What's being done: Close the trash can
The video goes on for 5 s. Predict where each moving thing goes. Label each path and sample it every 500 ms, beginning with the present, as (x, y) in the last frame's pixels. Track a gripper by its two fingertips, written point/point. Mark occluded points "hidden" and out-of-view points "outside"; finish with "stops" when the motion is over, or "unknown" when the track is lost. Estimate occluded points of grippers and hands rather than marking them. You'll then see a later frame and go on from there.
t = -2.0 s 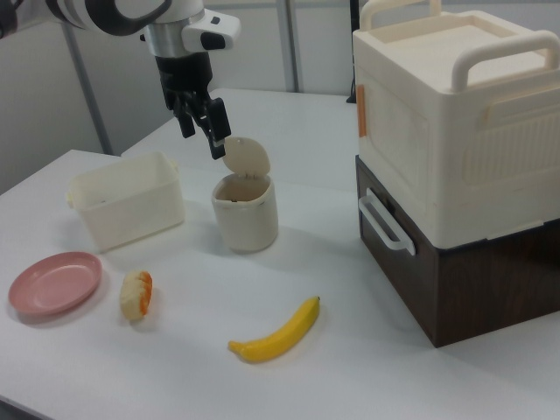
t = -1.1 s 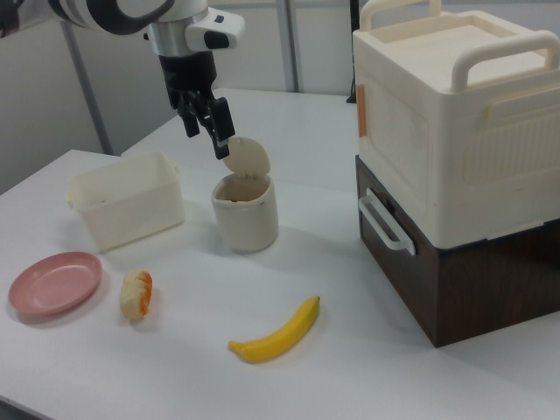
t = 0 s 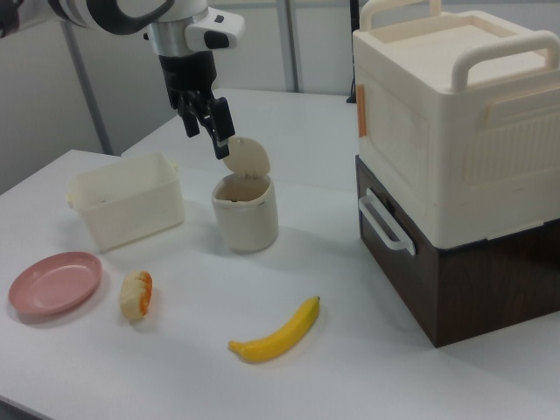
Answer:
gripper: (223, 155)/(196, 136) (223, 155)/(196, 136) (223, 155)/(196, 136) (229, 157)/(201, 140) (214, 154)/(194, 146) (228, 161)/(227, 161) (255, 143)/(255, 142) (256, 127)/(256, 126) (255, 142)/(255, 141) (257, 140)/(257, 140) (259, 152)/(258, 152)

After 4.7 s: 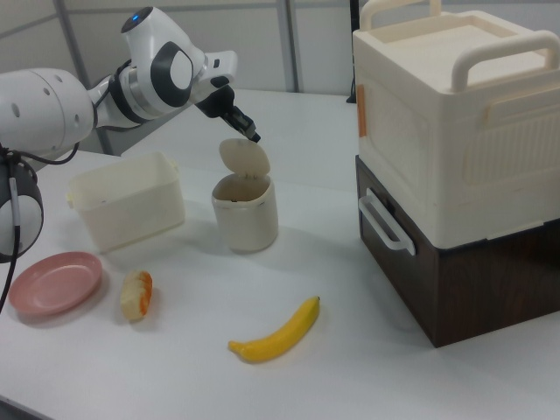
small cream trash can with hinged lid: (246, 199) (245, 203) (245, 208) (244, 213) (241, 214) (238, 215) stops
gripper: (258, 140)/(257, 140) (257, 166)/(257, 166) (254, 185)/(254, 185) (246, 187)/(246, 187) (234, 190)/(234, 190) (231, 192)/(231, 192) (229, 196)/(229, 196) (232, 179)/(232, 178) (208, 140)/(208, 140) (198, 146)/(192, 145) (212, 150)/(172, 139)

